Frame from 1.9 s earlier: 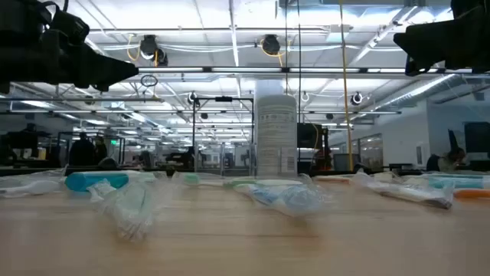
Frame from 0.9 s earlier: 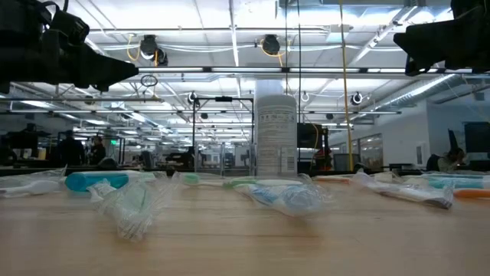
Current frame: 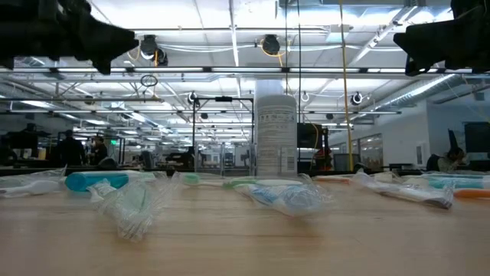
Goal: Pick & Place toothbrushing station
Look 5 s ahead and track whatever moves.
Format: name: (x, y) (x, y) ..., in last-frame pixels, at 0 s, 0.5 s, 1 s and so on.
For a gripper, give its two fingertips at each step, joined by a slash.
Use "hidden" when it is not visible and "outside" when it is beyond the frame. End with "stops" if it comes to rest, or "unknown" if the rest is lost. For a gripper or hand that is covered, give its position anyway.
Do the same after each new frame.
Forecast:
robot's left gripper: (140, 42)/(136, 35) (162, 53)/(161, 48) (178, 52)/(176, 47) (187, 46)/(186, 41) (187, 45)/(185, 36) (203, 78)/(206, 75) (170, 115)/(176, 117) (133, 136)/(141, 138) (142, 136)/(134, 141) (132, 162)/(120, 164) (139, 185)/(128, 185)
robot's right gripper: (408, 52)/(397, 57) (408, 52)/(397, 57) (408, 52)/(397, 57) (408, 52)/(397, 57) (402, 48)/(393, 52) (390, 15)/(390, 16) (380, 30)/(381, 30) stops

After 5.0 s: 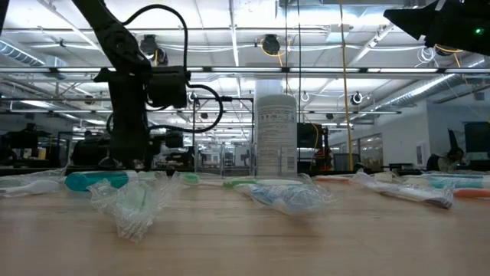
wrapped blue and white toothbrush: (132, 176) (164, 133) (197, 90) (212, 100) (207, 123) (205, 132) (211, 133) (218, 134) stops
robot's left gripper: (139, 185)/(128, 185) (144, 171)/(143, 171) (203, 76)/(203, 76) (222, 89)/(222, 89) (204, 107)/(205, 107) (194, 120)/(202, 120) (198, 92)/(203, 90) (194, 87)/(194, 83) (197, 83)/(197, 80) (198, 82)/(198, 80) (204, 77)/(203, 74)
robot's right gripper: (381, 29)/(382, 29) (381, 29)/(382, 29) (381, 28)/(382, 28) (381, 28)/(382, 28) (382, 25)/(383, 27) (383, 25)/(383, 26) (382, 25)/(383, 27) (353, 33)/(352, 36) (317, 94)/(316, 97) (375, 129)/(376, 130) (422, 185)/(422, 185)

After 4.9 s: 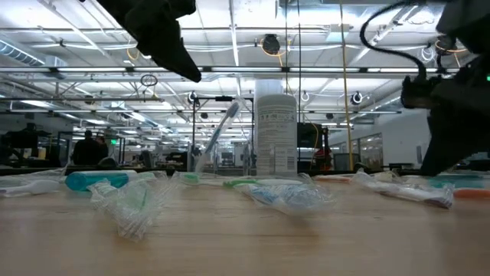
small blue mouthwash bottle: (101, 181) (101, 181) (101, 181) (101, 181) (102, 181) (101, 180) (124, 179) (260, 101) (244, 108) (232, 118) (238, 142)
robot's left gripper: (201, 79)/(201, 76) (215, 64)/(214, 61) (167, 105)/(170, 99) (146, 148)/(154, 144) (120, 182)/(133, 185) (135, 187)/(143, 187) (157, 179)/(164, 178) (270, 85)/(276, 81) (241, 99)/(248, 98) (237, 106)/(244, 105) (247, 129)/(253, 128)
robot's right gripper: (423, 178)/(423, 178) (379, 156)/(378, 156) (321, 66)/(324, 66) (319, 67)/(326, 63) (319, 59)/(327, 56) stops

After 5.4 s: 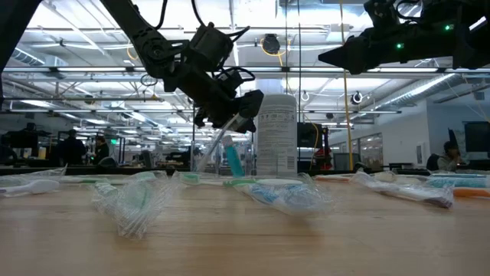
wrapped blue and white toothbrush: (217, 140) (217, 137) (217, 134) (214, 134) (203, 134) (196, 135) (192, 138) (193, 138) stops
robot's left gripper: (246, 129)/(255, 128) (248, 119)/(255, 118) (236, 81)/(242, 79) (246, 96)/(251, 96) (215, 90)/(221, 94) (205, 104)/(212, 104) (222, 99)/(228, 98) (209, 117)/(214, 118) (224, 127)/(230, 127) (222, 133)/(233, 133) (220, 142)/(229, 143)

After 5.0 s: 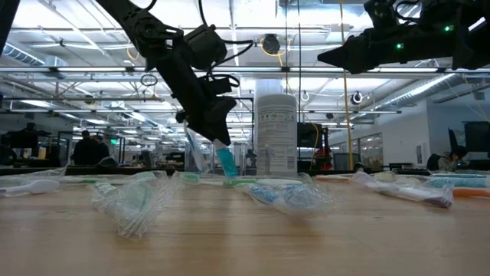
robot's left gripper: (220, 142)/(229, 143) (224, 138)/(233, 137) (230, 130)/(240, 128) (228, 142)/(239, 142) (224, 138)/(236, 138) (223, 133)/(235, 134) (225, 122)/(234, 124) (223, 130)/(233, 130) (220, 138)/(231, 140) (213, 142)/(223, 145) (204, 150)/(211, 152)

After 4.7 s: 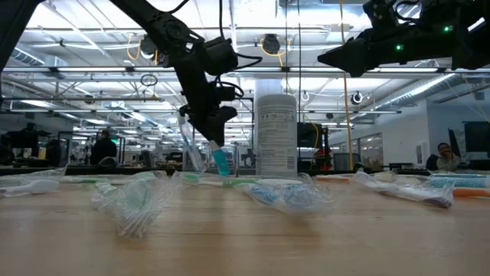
small blue mouthwash bottle: (219, 157) (217, 157) (222, 143) (221, 140) (221, 142) (219, 147) (217, 153) (216, 157) stops
robot's left gripper: (208, 144)/(217, 148) (204, 150)/(208, 151) (217, 130)/(221, 130) (213, 128)/(216, 127) (218, 131)/(216, 132) (215, 141)/(212, 144) (219, 138)/(215, 143) (222, 134)/(219, 139) (215, 82)/(219, 84) (191, 72)/(194, 71) (193, 85)/(197, 84)
robot's right gripper: (317, 59)/(325, 55) (317, 59)/(325, 55) (317, 58)/(325, 55) (318, 55)/(325, 52) (318, 56)/(325, 52) (318, 57)/(325, 52) (318, 57)/(325, 52) (318, 56)/(325, 52) (312, 46)/(318, 49) (306, 105)/(308, 103) (349, 157)/(355, 154)

